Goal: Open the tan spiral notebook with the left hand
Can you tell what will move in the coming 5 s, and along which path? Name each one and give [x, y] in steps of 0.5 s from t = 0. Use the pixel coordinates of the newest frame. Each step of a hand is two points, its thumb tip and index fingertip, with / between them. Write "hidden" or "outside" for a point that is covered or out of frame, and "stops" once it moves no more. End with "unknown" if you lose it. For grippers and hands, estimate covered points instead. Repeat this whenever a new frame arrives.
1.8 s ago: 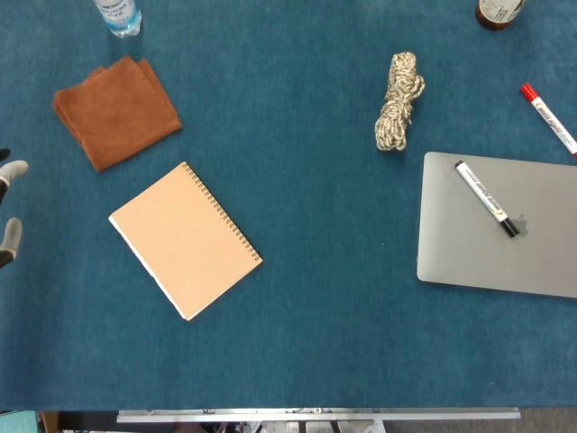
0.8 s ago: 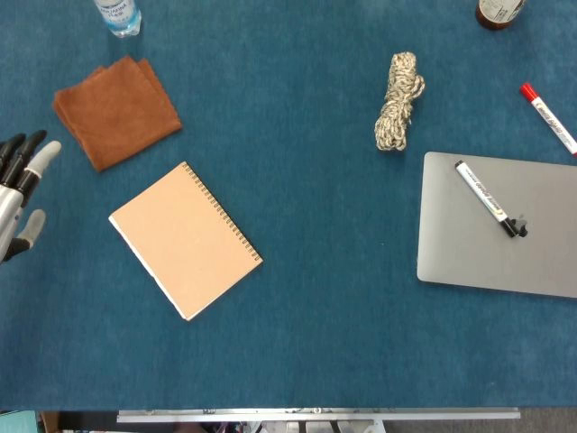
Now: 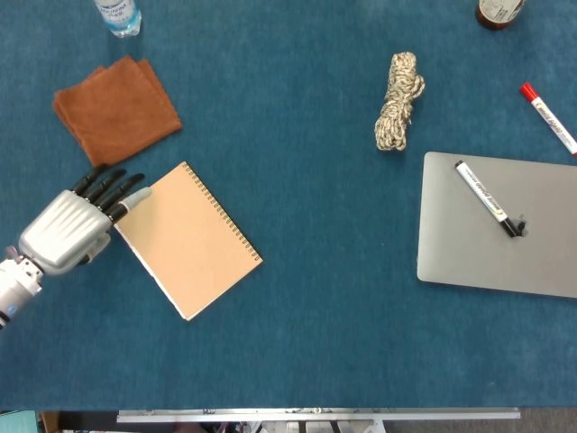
tan spiral notebook: [186, 240] [186, 240] [186, 240] [196, 238] [210, 237] [210, 237] [210, 237] [210, 237] [210, 237] [206, 236] [193, 233]
five-fingered robot hand: [107, 236]/[149, 191] [117, 232]/[157, 193] [116, 230]/[156, 191] [133, 217]/[172, 181] [138, 196]/[177, 154] [167, 229]/[203, 203] [227, 265]/[251, 237] [271, 283]/[284, 255] [283, 288]/[293, 259] [273, 290]/[283, 260] [253, 286]/[263, 256]

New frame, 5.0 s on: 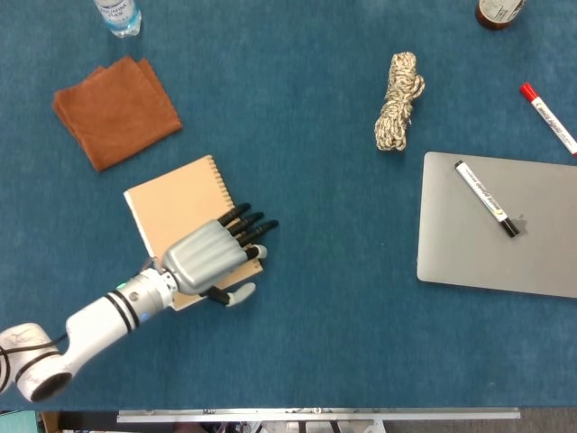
tan spiral notebook: [193, 233] [171, 230] [158, 228] [158, 228] [158, 228] [158, 228] [158, 228] [158, 228] [160, 228] [170, 225] [192, 220]
five-fingered robot hand: [253, 286]/[263, 256] [226, 287]/[237, 256] [192, 269]/[215, 242] [144, 235]/[183, 213] [109, 230]/[150, 200] [107, 241]/[153, 208] [107, 243]/[152, 210] [110, 243]/[155, 210] [114, 242]/[161, 210] [128, 241]/[175, 210] [150, 241]/[192, 209]

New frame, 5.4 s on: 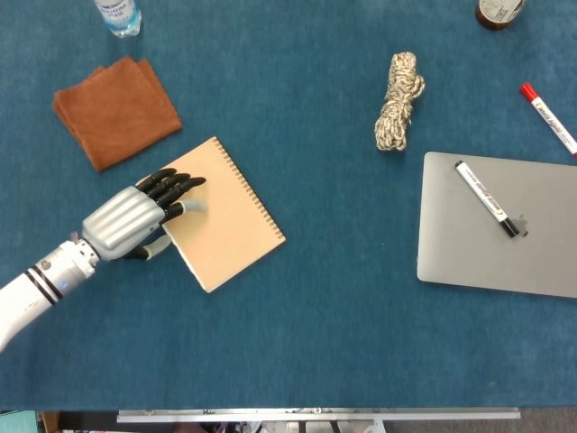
tan spiral notebook: [211, 215] [224, 211] [227, 211] [208, 215] [180, 218] [166, 221] [170, 228] [181, 244] [192, 261] [196, 264] [197, 265]
five-fingered robot hand: [170, 238]/[204, 208] [196, 239]/[219, 225] [207, 241]/[218, 239] [178, 237]/[184, 239] [142, 232]/[147, 234] [148, 231]/[152, 234] [201, 242]/[204, 247] [246, 264]/[258, 263] [279, 286]/[312, 258] [283, 286]/[326, 229] [256, 284]/[294, 224]

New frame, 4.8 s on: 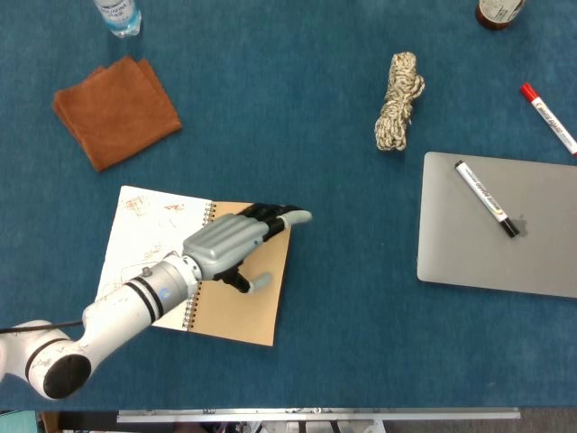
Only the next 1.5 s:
five-fingered robot hand: [270, 277]/[310, 216] [238, 284]/[273, 224] [202, 249]/[230, 183] [106, 205]/[118, 135]

